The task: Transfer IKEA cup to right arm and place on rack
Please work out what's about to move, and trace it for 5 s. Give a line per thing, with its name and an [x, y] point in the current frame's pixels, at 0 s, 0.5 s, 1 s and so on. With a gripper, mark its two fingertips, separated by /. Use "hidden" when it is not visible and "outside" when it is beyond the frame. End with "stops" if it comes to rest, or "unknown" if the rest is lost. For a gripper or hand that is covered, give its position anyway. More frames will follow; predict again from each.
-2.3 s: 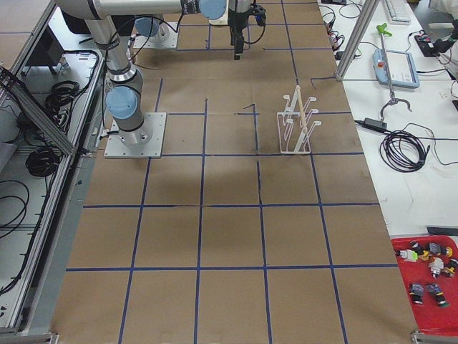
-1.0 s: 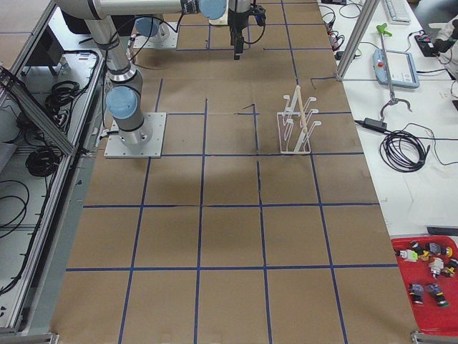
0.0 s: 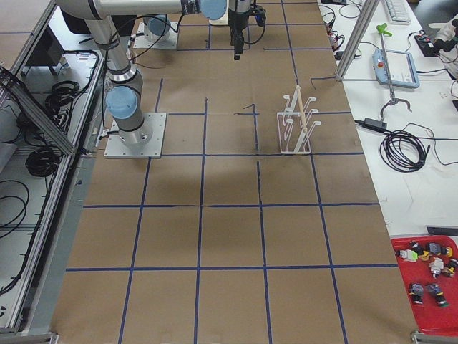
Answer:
robot's left gripper: outside outside outside/[242, 4] [241, 8]/[240, 15] [239, 11]/[239, 19] [238, 12]/[238, 17] [240, 10]/[240, 11] outside outside outside outside
robot's right gripper: [233, 46]/[236, 60] [234, 46]/[237, 59] [234, 46]/[237, 59] [234, 46]/[237, 60] [234, 47]/[237, 60] [234, 47]/[237, 61] [235, 47]/[238, 61] [237, 47]/[240, 60] [257, 34]/[257, 50] [273, 13]/[270, 34] [277, 8]/[270, 31]

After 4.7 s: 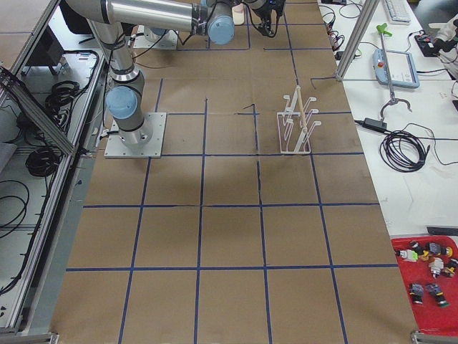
light blue cup: hidden hidden [271, 6] [268, 8] [265, 13] [262, 18] stops
robot's left gripper: outside outside [270, 0]/[270, 0] [262, 8]/[261, 8] [257, 12]/[257, 12] [255, 19]/[255, 19] stops
robot's right gripper: [277, 12]/[272, 33] [275, 8]/[268, 30] [264, 8]/[257, 29] [261, 9]/[254, 29] [264, 18]/[256, 37] [266, 27]/[256, 44] [268, 25]/[258, 42] [270, 20]/[261, 37] [271, 16]/[262, 34] stops

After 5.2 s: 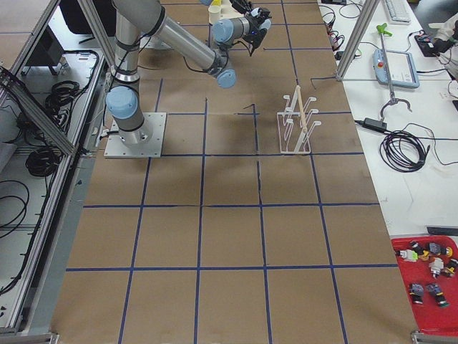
light blue cup: [261, 19] [261, 20] [264, 21] [266, 23] [272, 26] [289, 38] [302, 53] [316, 67] [323, 79] [321, 85] [320, 91]
robot's left gripper: [254, 20]/[254, 20] [255, 19]/[254, 19] [259, 17]/[250, 16] [259, 11]/[248, 10] [257, 2]/outside [264, 2]/[260, 1] [264, 6]/[264, 9] outside/[258, 4] outside outside outside
robot's right gripper: [271, 17]/[263, 30] [270, 17]/[264, 29] [270, 18]/[264, 29] [271, 18]/[265, 29] [277, 19]/[274, 32] [296, 30]/[297, 44] [322, 46]/[326, 57] [335, 62]/[340, 72] [330, 71]/[334, 81] [329, 76]/[333, 87] [329, 85]/[331, 95]

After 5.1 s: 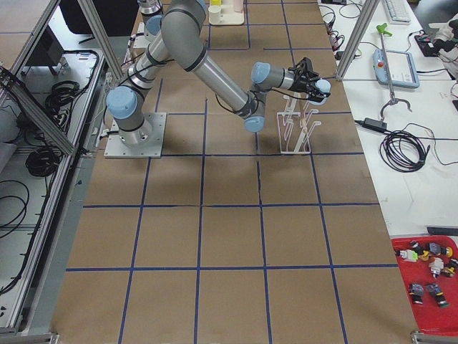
light blue cup: [319, 92] [316, 97] [313, 102] stops
robot's left gripper: outside outside outside [215, 2]/[215, 8] [215, 10]/[215, 17] [216, 12]/[216, 19] [216, 13]/[216, 17] [221, 10]/[221, 10] outside outside outside
robot's right gripper: [329, 85]/[331, 96] [326, 88]/[329, 98] [323, 87]/[326, 101] [325, 80]/[329, 96] [324, 54]/[328, 73] [302, 32]/[304, 54] [289, 27]/[285, 50] [287, 25]/[281, 47] stops

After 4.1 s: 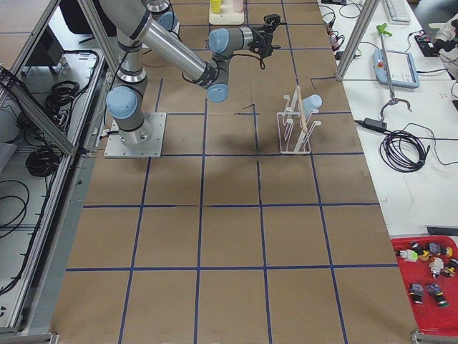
cream white cup: hidden hidden hidden hidden hidden [283, 9] [280, 19] [278, 22] stops
robot's left gripper: outside outside outside outside outside [277, 9]/[277, 9] [273, 19]/[273, 19] [272, 23]/[272, 23] stops
robot's right gripper: [286, 24]/[280, 46] [286, 25]/[280, 46] [286, 25]/[280, 46] [285, 23]/[279, 45] [284, 25]/[278, 46] [282, 26]/[275, 45] [280, 27]/[271, 45] [277, 29]/[267, 45] [279, 27]/[268, 42] [281, 23]/[270, 37] [284, 21]/[273, 35]

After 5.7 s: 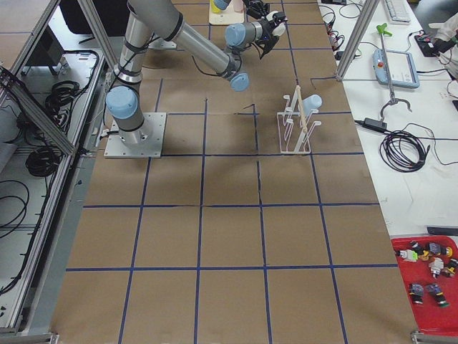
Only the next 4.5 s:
cream white cup: [276, 23] [276, 23] [276, 23] [281, 27] [288, 32] [294, 37] [307, 55] [314, 75] [322, 96] [325, 109]
robot's left gripper: [270, 23]/[269, 24] [270, 23]/[269, 24] [272, 22]/[268, 23] [274, 17]/[263, 19] [271, 2]/[259, 2] outside/[269, 1] [282, 6]/[280, 10] outside/[268, 6] outside outside
robot's right gripper: [286, 21]/[275, 35] [286, 23]/[278, 33] [285, 22]/[278, 33] [285, 22]/[278, 33] [288, 22]/[280, 33] [302, 30]/[297, 44] [313, 46]/[313, 62] [320, 66]/[324, 80] [329, 88]/[335, 99] [333, 103]/[337, 114]

